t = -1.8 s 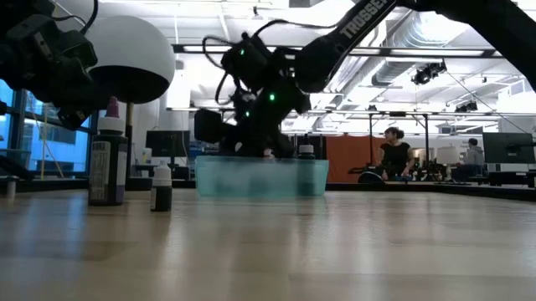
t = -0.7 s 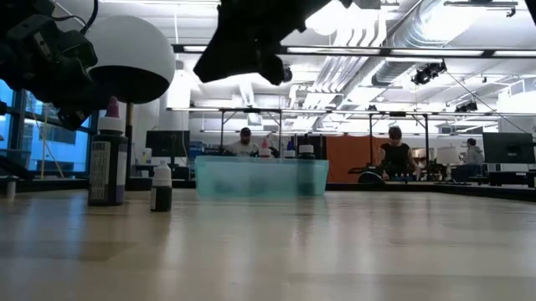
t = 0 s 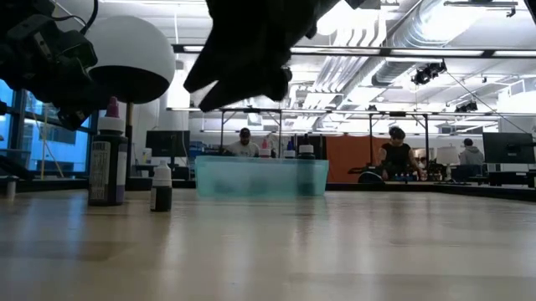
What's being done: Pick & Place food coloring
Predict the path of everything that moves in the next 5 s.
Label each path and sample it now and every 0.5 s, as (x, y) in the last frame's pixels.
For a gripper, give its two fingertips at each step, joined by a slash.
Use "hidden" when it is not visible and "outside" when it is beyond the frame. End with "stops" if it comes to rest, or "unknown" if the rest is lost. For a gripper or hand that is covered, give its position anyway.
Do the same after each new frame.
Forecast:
small white-capped food coloring bottle: (162, 186) (162, 186) (162, 186) (162, 186) (162, 186) (161, 187) (159, 187) (164, 168) (177, 109) (191, 60) (208, 72)
right gripper: (186, 89)/(202, 109) (164, 49)/(178, 69) (160, 120)/(170, 130) (148, 160)/(169, 162) (152, 176)/(174, 175) (153, 185)/(174, 183) (147, 188)/(169, 185) (157, 171)/(170, 169) (171, 109)/(181, 112) (186, 58)/(192, 64) (203, 71)/(210, 76)

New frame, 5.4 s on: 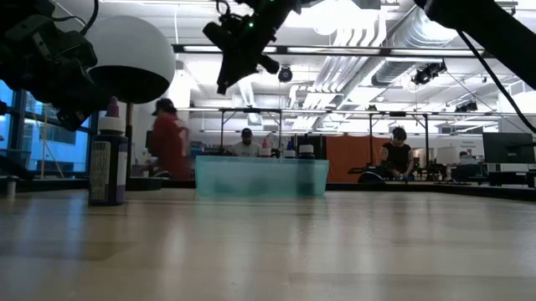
small white-capped food coloring bottle: (223, 83) (232, 118) (232, 146) (233, 160) (228, 172) (224, 184) stops
right gripper: (219, 83)/(225, 86) (228, 118)/(234, 120) (228, 147)/(235, 148) (228, 159)/(236, 161) (224, 172)/(232, 173) (220, 184)/(227, 185) (219, 179)/(229, 180) (217, 164)/(234, 166) (207, 88)/(222, 95) (177, 2)/(186, 20) (154, 42)/(169, 63)

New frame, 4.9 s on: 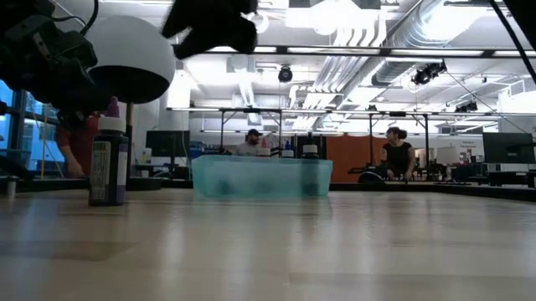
right gripper: (163, 35)/(177, 57) (116, 69)/(139, 87) (117, 85)/(137, 101) (133, 114)/(152, 126) (140, 125)/(157, 138) (138, 119)/(155, 134) (130, 104)/(148, 118) (118, 108)/(139, 122) (109, 126)/(129, 138) (97, 119)/(121, 133) (77, 120)/(109, 133)

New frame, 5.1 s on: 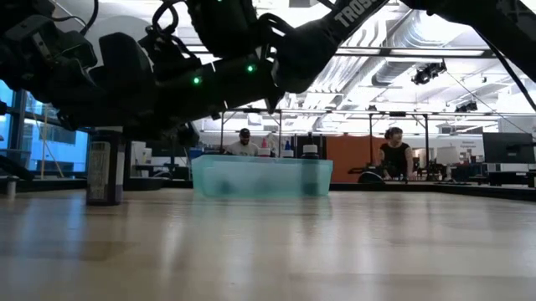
large purple-tipped food coloring bottle: (106, 156) (106, 156) (109, 155) (125, 135) (165, 96) (213, 70) (240, 103) (246, 125) (243, 135) (242, 150) (243, 159)
right gripper: (73, 121)/(106, 134) (71, 120)/(106, 134) (87, 124)/(104, 132) (106, 105)/(123, 113) (151, 68)/(168, 76) (201, 49)/(219, 54) (230, 86)/(247, 89) (236, 108)/(253, 112) (231, 117)/(248, 120) (229, 133)/(246, 134) (230, 142)/(248, 142)

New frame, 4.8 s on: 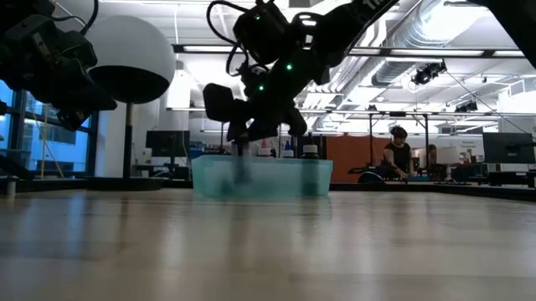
right gripper: (229, 140)/(247, 140) (232, 145)/(249, 145) (234, 149)/(251, 150) (232, 152)/(253, 152) (229, 152)/(254, 151) (234, 130)/(258, 132) (241, 103)/(263, 108) outside outside outside (413, 12)/(415, 16)

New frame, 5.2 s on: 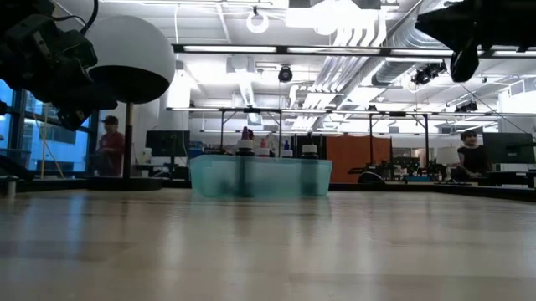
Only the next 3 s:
right gripper: (416, 20)/(416, 26) (417, 36)/(417, 41) (413, 62)/(414, 67) (420, 90)/(421, 94) (426, 94)/(427, 99) stops

